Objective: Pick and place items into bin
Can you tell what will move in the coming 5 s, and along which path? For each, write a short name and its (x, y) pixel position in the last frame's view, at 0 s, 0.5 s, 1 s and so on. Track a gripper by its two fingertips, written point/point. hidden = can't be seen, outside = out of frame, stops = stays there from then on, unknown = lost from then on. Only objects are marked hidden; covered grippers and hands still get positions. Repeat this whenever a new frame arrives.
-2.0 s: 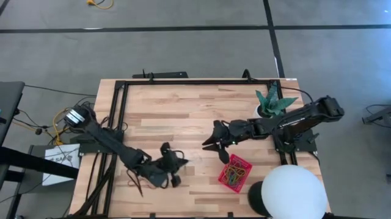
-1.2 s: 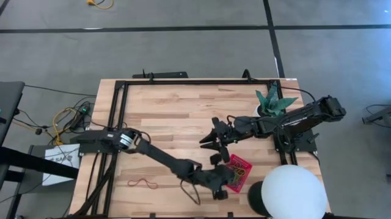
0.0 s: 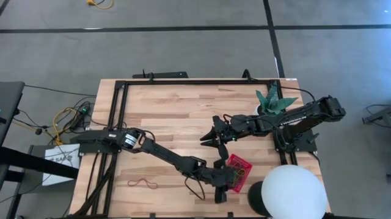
robot's left gripper: (233, 184)/(233, 188) (212, 202)/(213, 205) (173, 193)/(174, 196) (160, 191)/(160, 194) (152, 174)/(153, 177) (156, 191)/(157, 194) (152, 184)/(153, 186) (157, 186)/(158, 189) (154, 185)/(156, 187) stops

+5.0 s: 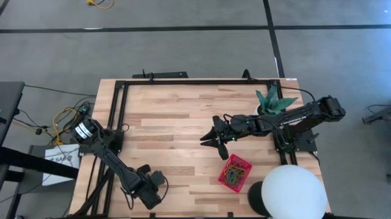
red rubber band: hidden hidden (222, 174) (232, 174) stops
robot's left gripper: (156, 184)/(156, 185) (190, 187)/(190, 187) (218, 171)/(218, 171) (234, 176)/(234, 176) (234, 175)/(234, 177) (217, 177)/(217, 182) (179, 151)/(180, 156) (154, 133)/(155, 137) (168, 149)/(167, 153) (162, 135)/(160, 140) (159, 132)/(157, 136)
robot's right gripper: (201, 144)/(200, 140) (199, 142)/(199, 139) (198, 139)/(197, 136) (198, 139)/(197, 135) (199, 140)/(198, 136) (199, 140)/(198, 136) (198, 137)/(198, 134) (201, 144)/(200, 141) (200, 142)/(199, 139) (212, 135)/(211, 131) (233, 137)/(233, 133)

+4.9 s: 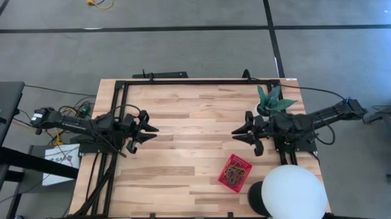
robot's left gripper: (159, 131)/(157, 135) (158, 134)/(156, 138) (158, 135)/(156, 139) (151, 133)/(149, 137) (149, 125)/(148, 129) (154, 130)/(153, 133) stops
robot's right gripper: (232, 137)/(231, 133) (240, 135)/(239, 131) (244, 138)/(243, 135) stops

